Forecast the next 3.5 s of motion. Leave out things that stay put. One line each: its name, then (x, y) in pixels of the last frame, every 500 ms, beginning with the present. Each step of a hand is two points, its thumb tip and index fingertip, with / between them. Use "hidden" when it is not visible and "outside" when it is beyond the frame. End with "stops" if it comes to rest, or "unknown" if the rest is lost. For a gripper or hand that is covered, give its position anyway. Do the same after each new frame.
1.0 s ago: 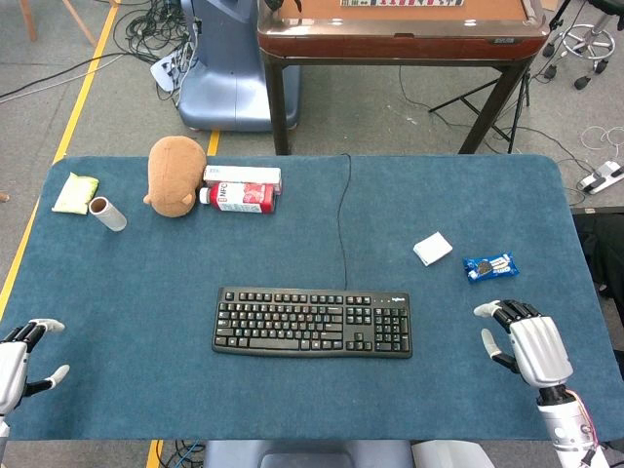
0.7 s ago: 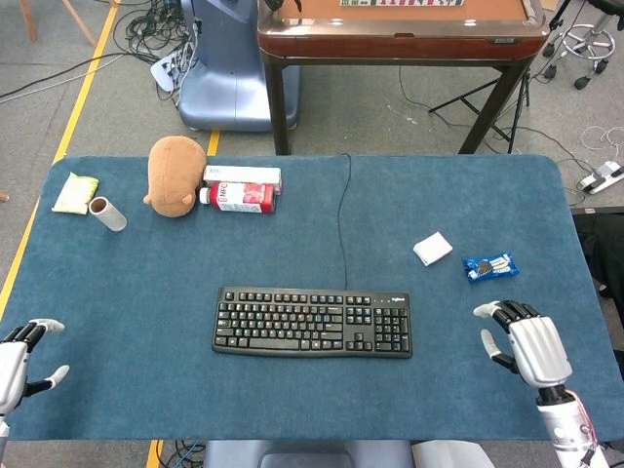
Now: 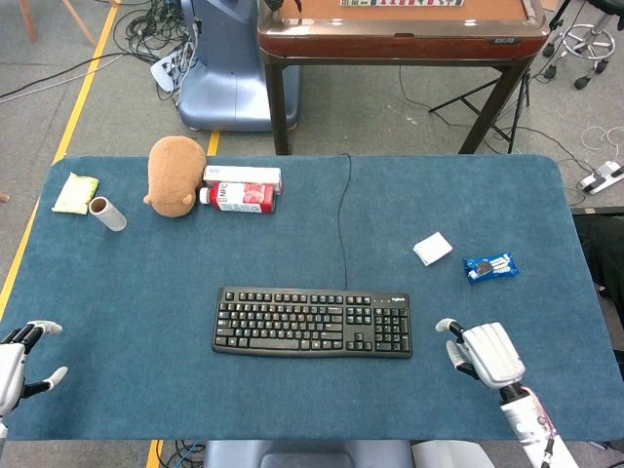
right robot hand: (449, 342)/(438, 329) (430, 345)/(414, 337) (422, 348)/(408, 340) (421, 349)/(407, 341) (420, 350)/(406, 343) (431, 347)/(417, 338) (463, 341)/(450, 326) (486, 337)/(474, 320)

